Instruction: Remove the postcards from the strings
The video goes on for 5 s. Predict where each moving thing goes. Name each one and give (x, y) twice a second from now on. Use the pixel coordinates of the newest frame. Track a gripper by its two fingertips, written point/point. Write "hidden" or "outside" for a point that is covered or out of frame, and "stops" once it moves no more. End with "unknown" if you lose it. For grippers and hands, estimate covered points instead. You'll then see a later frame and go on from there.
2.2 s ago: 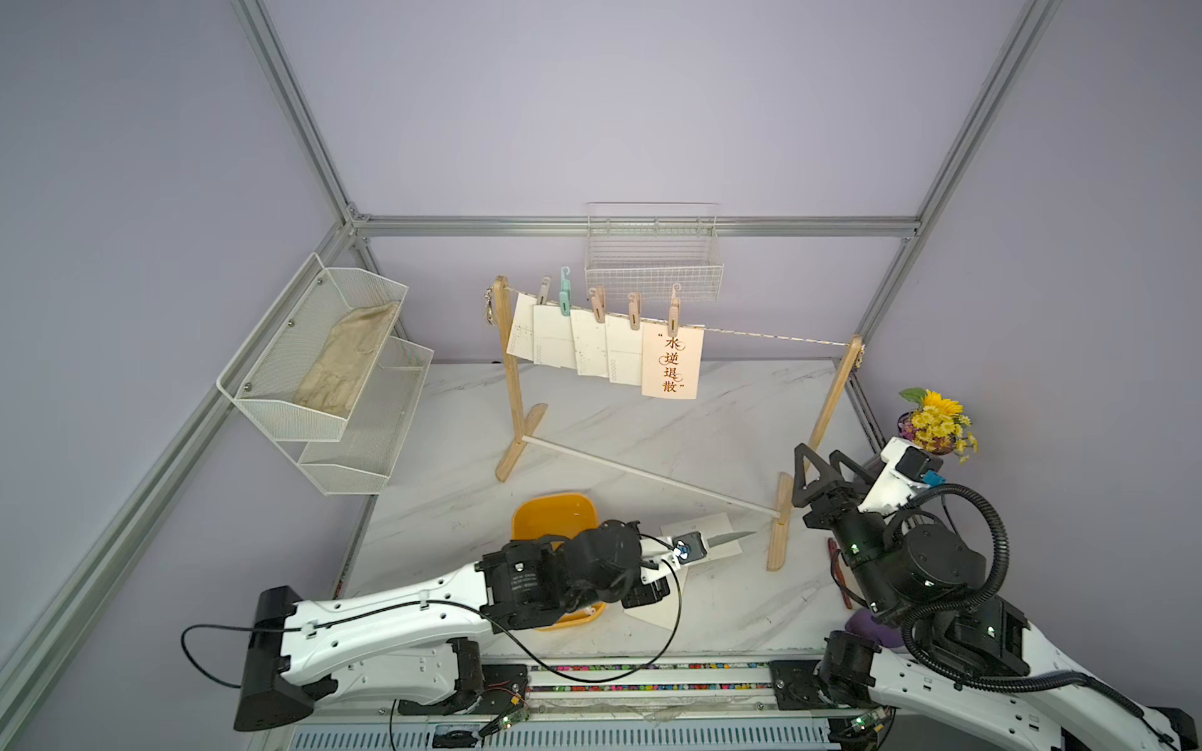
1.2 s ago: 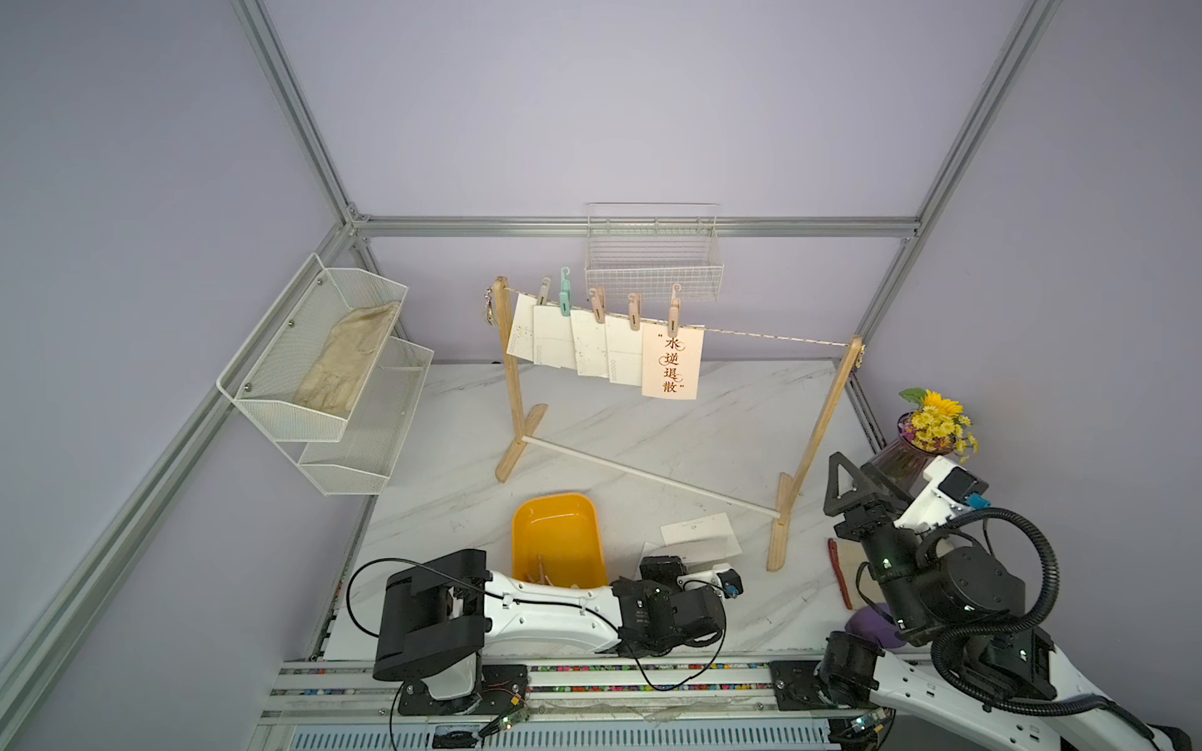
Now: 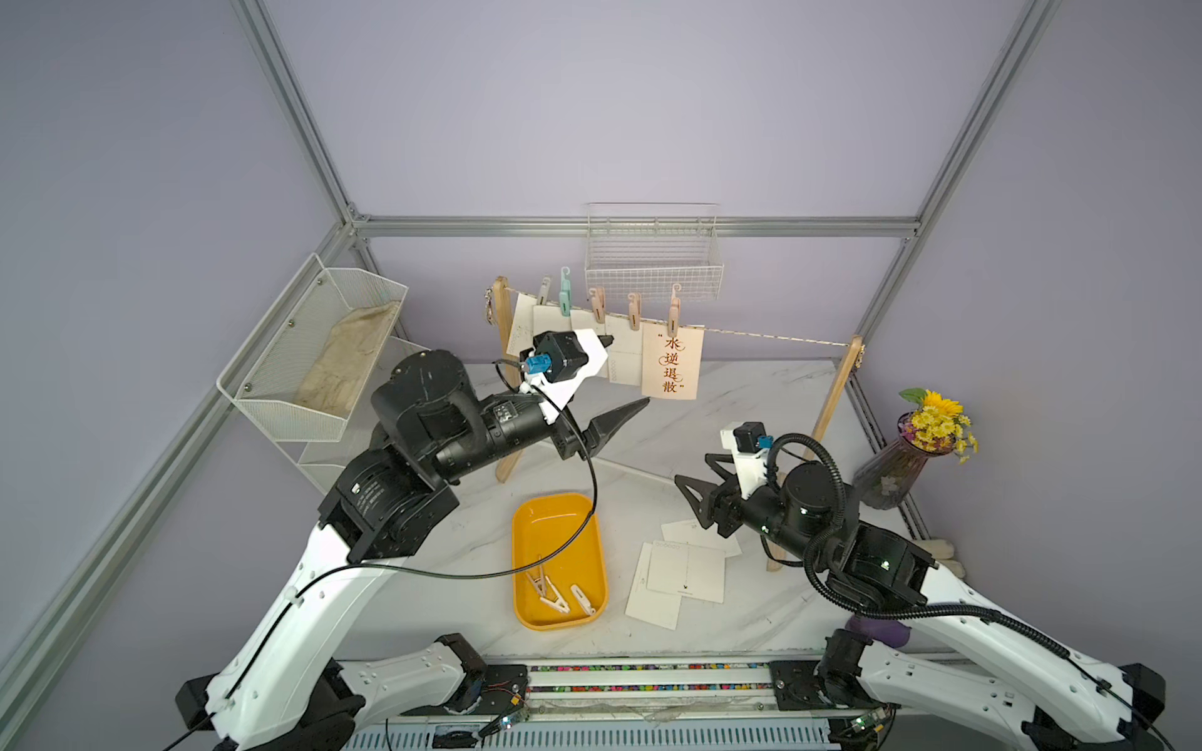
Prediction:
pink postcard with red Chinese characters: (672, 360) (672, 360) (672, 360) (672, 361) (672, 362) (675, 360) (678, 361) (674, 372) (576, 387) (447, 396) (424, 398)
pink clothespin: (674, 310) (674, 310) (674, 310) (674, 311) (673, 311) (671, 309) (672, 306) (671, 304) (657, 355) (635, 429) (574, 552)
robot's left gripper: (618, 343)/(651, 400) (634, 370)/(654, 403) (632, 357)/(650, 384) (635, 357)/(648, 373) (649, 367)/(654, 374) (655, 367)/(656, 368) (658, 367)/(659, 368) (655, 385)/(656, 386) (658, 417)/(659, 418) (471, 427)/(473, 428) (438, 428)/(441, 428)
robot's right gripper: (677, 477)/(707, 457) (693, 383)/(715, 369) (670, 307)/(687, 298) (664, 302)/(681, 293) (661, 308)/(678, 300) (661, 308)/(675, 300) (662, 304)/(667, 299) (664, 296)/(668, 292) (686, 266)/(691, 262) (674, 364)/(677, 356) (564, 554)/(571, 539)

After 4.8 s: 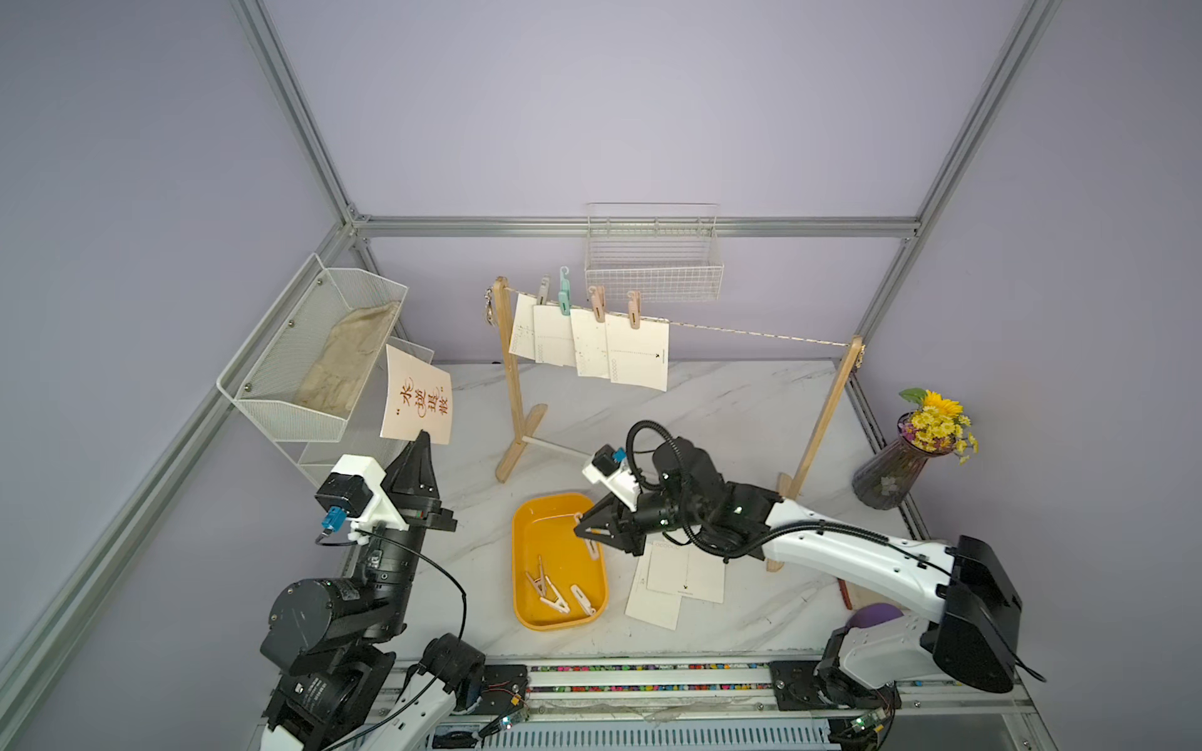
pink postcard with red Chinese characters: (417, 398) (465, 405) (611, 460) (690, 576) (698, 601) (700, 579) (706, 590) stops
pink clothespin: (588, 535) (554, 575) (552, 571) hidden hidden hidden hidden (552, 571) stops
robot's left gripper: (430, 429)/(433, 429) (454, 431)/(456, 431) (607, 480)/(608, 482) (670, 587)/(671, 588) (691, 615)/(692, 616) (685, 588)/(687, 589) (674, 572)/(686, 579) (608, 502)/(640, 521) (534, 472)/(583, 496) (539, 471)/(591, 498) (541, 471)/(595, 499)
robot's right gripper: (577, 529)/(580, 521) (566, 538)/(584, 511) (684, 436)/(718, 432) (727, 438)/(765, 443) (735, 439)/(773, 445) (734, 441)/(772, 447) (715, 446)/(755, 451) (656, 454)/(703, 454) (590, 460)/(625, 443) (578, 467)/(599, 452) (584, 470)/(591, 462)

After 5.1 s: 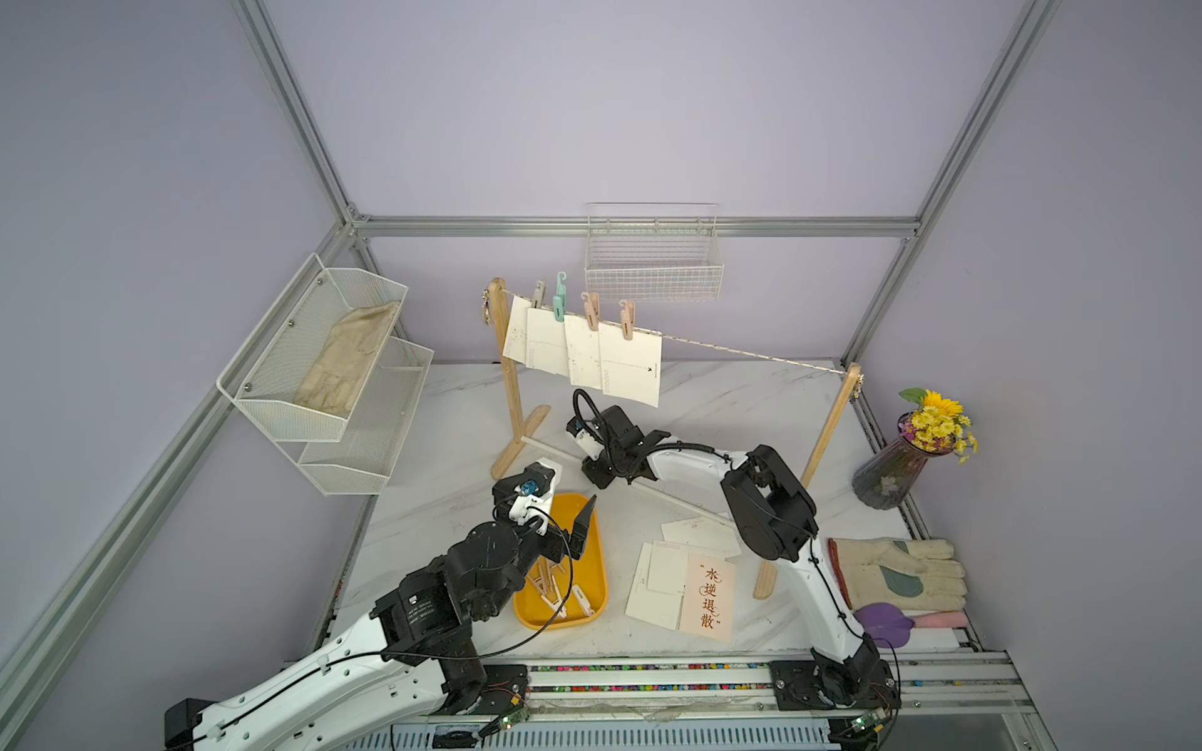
white postcard: (629, 364) (655, 379) stops
white postcard: (595, 355) (618, 368) stops
pink clothespin: (627, 319) (654, 334) (659, 340) (659, 340) (659, 340) (659, 340) (659, 339) (657, 337) (658, 339) (659, 339) (665, 330)
pink clothespin: (590, 310) (616, 325) stops
wooden rack with string: (661, 430) (687, 449) stops
robot's left gripper: (541, 471)/(596, 499) (541, 471)/(595, 498) (553, 469)/(605, 501) (577, 397)/(626, 434) (614, 375)/(649, 412) (624, 370)/(656, 409) (633, 373)/(658, 405) (641, 383)/(651, 396) (642, 385)/(645, 388) stops
robot's right gripper: (585, 470)/(592, 463) (602, 484)/(609, 476) (618, 500)/(636, 482) (663, 508)/(682, 486) (682, 435)/(704, 402) (650, 351)/(688, 332) (661, 331)/(699, 317) (655, 342)/(690, 326) (633, 346)/(661, 329) (643, 344)/(658, 334) (646, 334)/(656, 328)

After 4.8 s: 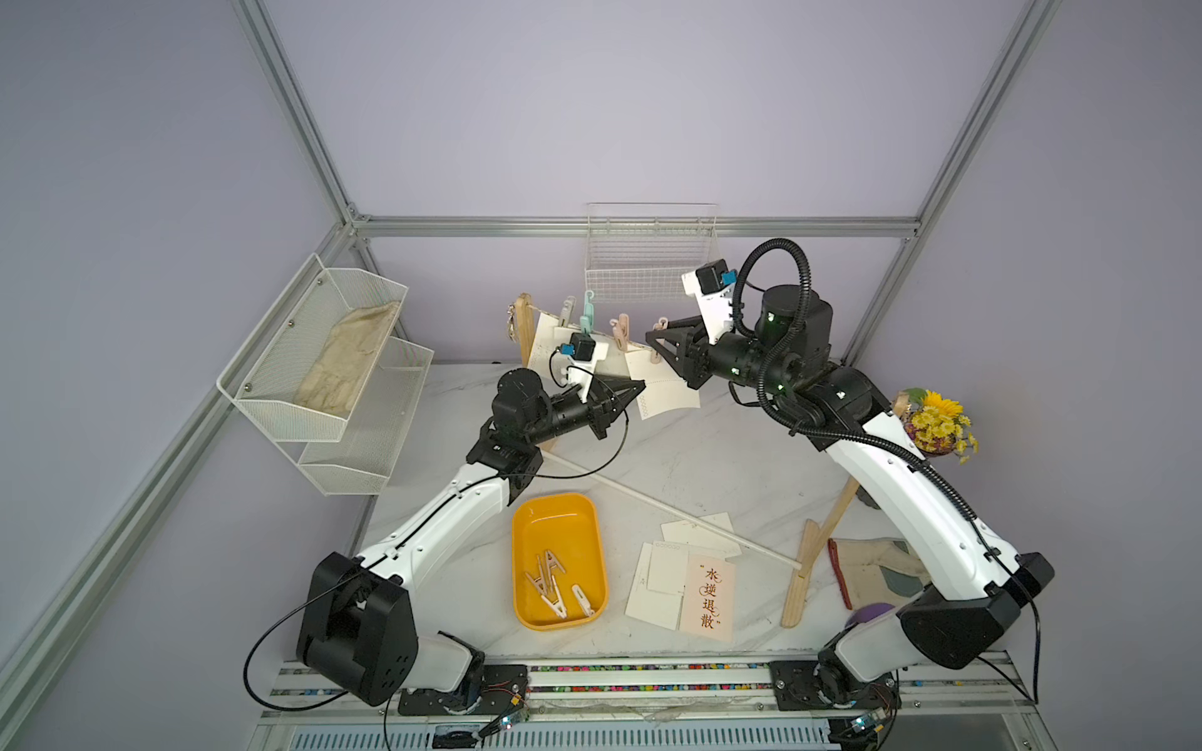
white postcard: (663, 379) (659, 377) (650, 406) (655, 435) (683, 506) (679, 560) (663, 569) (658, 578) stops
pink clothespin: (659, 336) (674, 321) hidden (712, 422) (712, 420) (712, 419) (712, 419) (712, 419) (712, 419) hidden hidden
robot's left gripper: (642, 383)/(643, 384) (640, 383)/(641, 384) (629, 415)/(630, 417) (636, 451)/(637, 452) (658, 500)/(658, 501) (670, 564)/(671, 565) (655, 565)/(656, 565) (645, 560)/(649, 561) (611, 540)/(638, 547) (600, 476)/(640, 509) (596, 465)/(638, 497)
robot's right gripper: (645, 338)/(655, 330) (663, 313)/(673, 307) (695, 290)/(707, 285) (715, 304)/(728, 297) (739, 350)/(767, 328) (719, 456)/(733, 424) (728, 460)/(751, 442) (725, 470)/(759, 466) (713, 469)/(756, 474) (680, 438)/(722, 449) (692, 418)/(728, 432)

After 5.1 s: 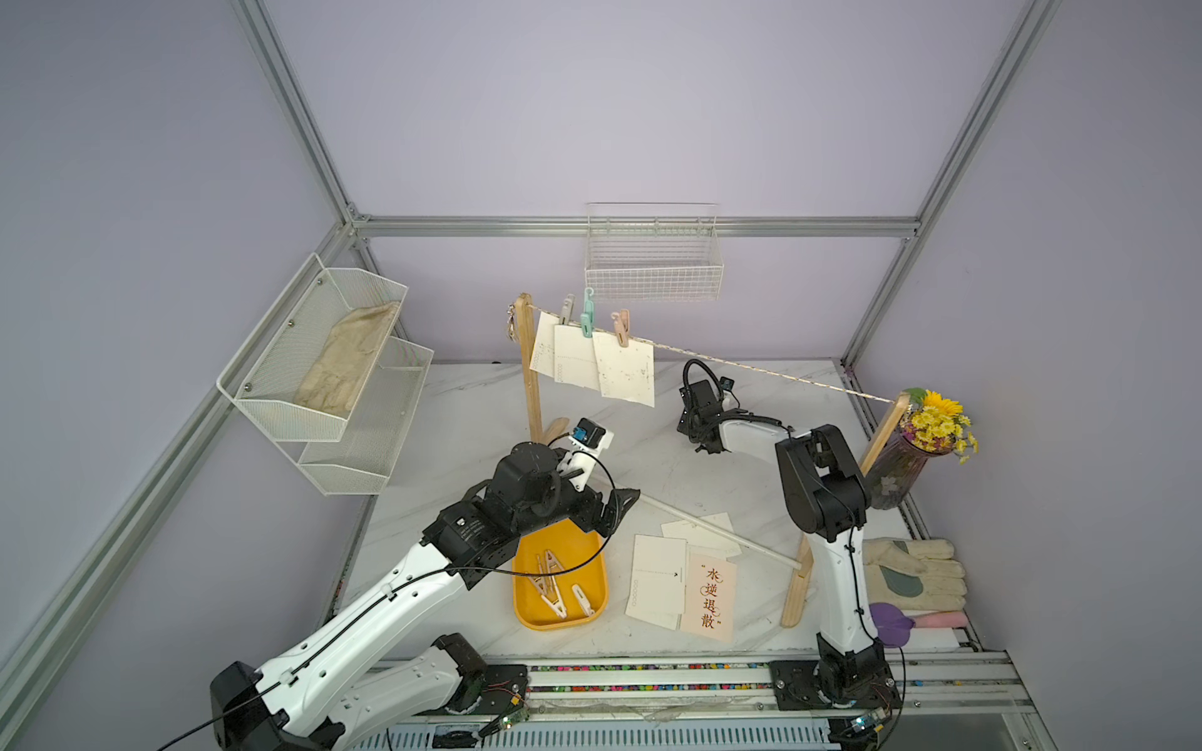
robot's left gripper: (596, 463)/(637, 494) (592, 459)/(633, 488) (591, 460)/(632, 489) (590, 458)/(631, 487) (573, 450)/(616, 481) (456, 432)/(520, 453) (469, 430)/(532, 451) (509, 423)/(566, 449) (547, 405)/(598, 436) (572, 390)/(608, 413) (586, 371)/(613, 393)
robot's right gripper: (694, 418)/(729, 432) (704, 409)/(726, 419) (705, 411)/(719, 417) (703, 418)/(715, 422) (674, 423)/(687, 426) (609, 497)/(621, 494) (548, 556)/(563, 545) (556, 526)/(580, 507) (621, 454)/(659, 426) (629, 391)/(665, 367) (621, 345)/(651, 324)

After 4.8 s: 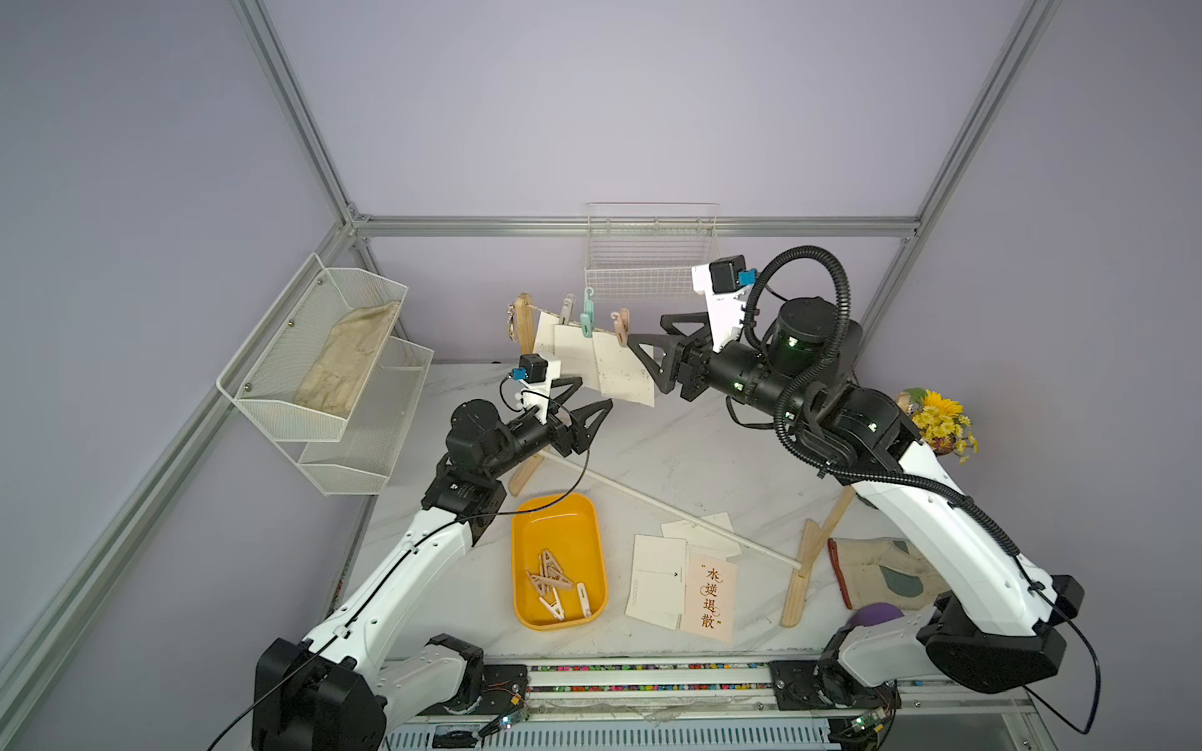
white postcard: (624, 368) (624, 368) (624, 368) (629, 374) (629, 372) (627, 371) (625, 370) (628, 377) (635, 392) (560, 403) (444, 412)
pink clothespin: (622, 329) (622, 327) (622, 327) (618, 323) (618, 327) (617, 329) (616, 322) (623, 302) (639, 279) (663, 305) (639, 429)
robot's left gripper: (582, 382)/(610, 404) (584, 360)/(614, 383) (602, 355)/(623, 379) (610, 363)/(616, 370) (612, 367)/(613, 368) (610, 366)/(611, 367) (608, 366)/(609, 367) (610, 370)/(611, 371) (621, 391)/(622, 392) (585, 408)/(586, 409) (426, 432)/(429, 432)
robot's right gripper: (627, 341)/(659, 323) (626, 345)/(655, 322) (625, 342)/(654, 319) (616, 336)/(646, 315) (598, 335)/(625, 313) (596, 335)/(612, 319) (598, 326)/(607, 317) (601, 310)/(611, 301) (616, 279)/(628, 269) (651, 300)/(664, 291) (580, 454)/(586, 440)

